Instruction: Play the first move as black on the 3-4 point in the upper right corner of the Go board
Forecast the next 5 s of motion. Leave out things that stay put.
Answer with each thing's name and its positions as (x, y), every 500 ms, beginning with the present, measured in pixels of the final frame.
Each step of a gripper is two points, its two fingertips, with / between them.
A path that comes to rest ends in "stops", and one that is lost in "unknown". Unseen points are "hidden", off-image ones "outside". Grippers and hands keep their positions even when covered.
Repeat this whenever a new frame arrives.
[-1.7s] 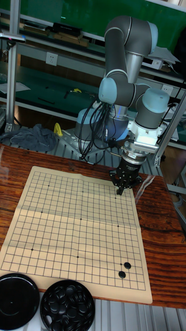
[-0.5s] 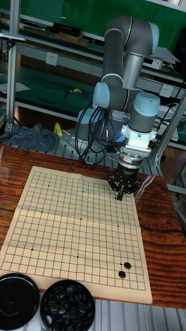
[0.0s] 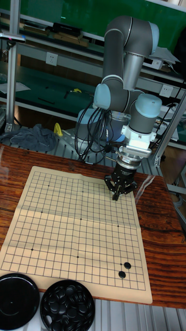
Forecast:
black Go stone: (115, 198) (113, 197) (112, 197) (113, 196) (115, 197) (117, 198) (118, 198) stops
black two-finger gripper: (113, 199)/(117, 200) (111, 198)/(114, 199) (110, 197)/(113, 199) (111, 197)/(114, 198) (113, 198)/(116, 199) (115, 199)/(118, 200) (116, 199)/(119, 200) stops

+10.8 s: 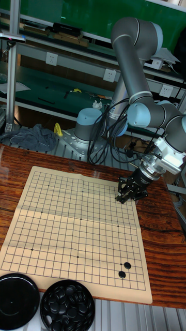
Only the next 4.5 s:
black two-finger gripper: (117, 200)/(122, 203) (118, 202)/(123, 204) (119, 203)/(124, 204) (118, 203)/(124, 204) (117, 202)/(124, 204) (116, 202)/(125, 204) (115, 201)/(125, 204) (115, 200)/(124, 203) (115, 199)/(123, 201) (115, 198)/(122, 199)

